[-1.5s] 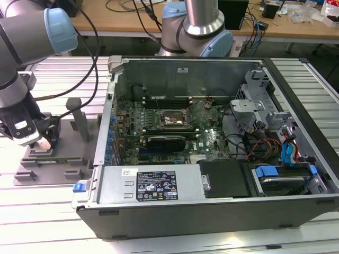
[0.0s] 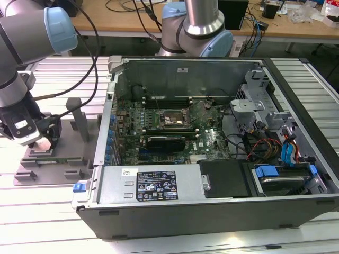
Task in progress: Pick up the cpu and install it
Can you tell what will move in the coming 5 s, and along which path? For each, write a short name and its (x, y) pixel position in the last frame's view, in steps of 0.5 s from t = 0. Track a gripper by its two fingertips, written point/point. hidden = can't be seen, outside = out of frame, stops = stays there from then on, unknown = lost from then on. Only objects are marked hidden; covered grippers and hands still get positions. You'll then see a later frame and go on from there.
silver square CPU: (42, 146) (41, 145) (41, 144) (39, 142) (38, 139) (36, 136) (31, 129) (26, 121) (23, 115) (20, 110) (17, 105)
gripper: (58, 145)/(38, 146) (57, 145)/(39, 146) (57, 145)/(39, 146) (55, 141)/(37, 143) (54, 140)/(36, 141) (52, 136)/(33, 137) (48, 129)/(28, 130) (43, 121)/(23, 122) (40, 116)/(19, 117) (38, 112)/(17, 113) (35, 107)/(14, 108)

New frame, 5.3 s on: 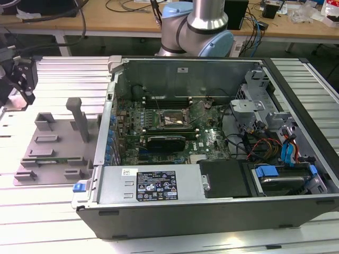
silver square CPU: (16, 103) (13, 99) (7, 91) (3, 83) (1, 79) (9, 79) (17, 79) (25, 79) (35, 79) (41, 79) (55, 79)
gripper: (34, 105)/(13, 106) (32, 100)/(9, 101) (28, 94)/(5, 94) (22, 84)/outside (22, 83)/outside (26, 83)/(1, 84) (33, 83)/(8, 84) (45, 83)/(21, 83) (54, 82)/(30, 83) (61, 82)/(37, 83) (72, 82)/(49, 83)

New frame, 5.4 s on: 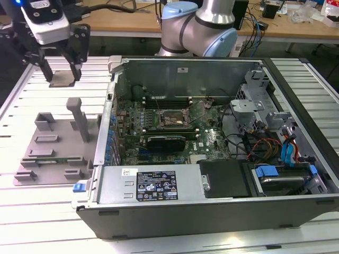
silver square CPU: (63, 79) (72, 79) (86, 78) (102, 78) (114, 78) (127, 78) (138, 78) (154, 78) (168, 78) (171, 81) (173, 84)
gripper: (80, 82)/(56, 83) (90, 82)/(67, 83) (102, 82)/(79, 83) (116, 82)/(94, 82) (128, 81)/(106, 82) (140, 81)/(118, 82) (152, 81)/(130, 82) (166, 81)/(145, 82) (179, 81)/(157, 81) (181, 83)/(160, 84) (183, 87)/(162, 87)

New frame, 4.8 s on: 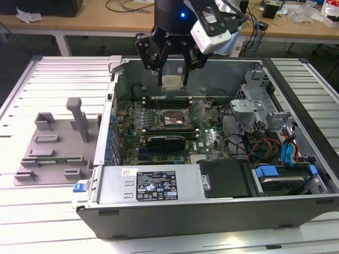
silver square CPU: (173, 83) (174, 86) (175, 88) (175, 91) (176, 93) (176, 96) (176, 98) (176, 100) (177, 101) stops
gripper: (182, 86)/(162, 86) (183, 88)/(163, 88) (184, 90)/(164, 91) (185, 92)/(165, 93) (185, 95)/(165, 96) (185, 97)/(166, 98) (185, 100)/(166, 100) (185, 101)/(166, 102) (186, 103)/(167, 104) (188, 103)/(170, 104) (188, 103)/(170, 104)

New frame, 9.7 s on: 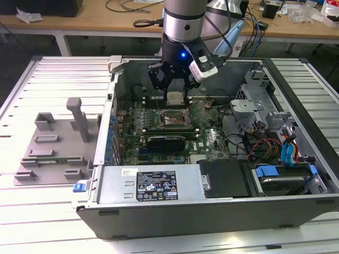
gripper: (183, 99)/(166, 100) (183, 99)/(166, 100) (183, 100)/(167, 99) (184, 102)/(168, 98) (184, 103)/(168, 98) (184, 104)/(170, 97) (183, 105)/(171, 97) (183, 106)/(172, 97) (182, 107)/(173, 97) stops

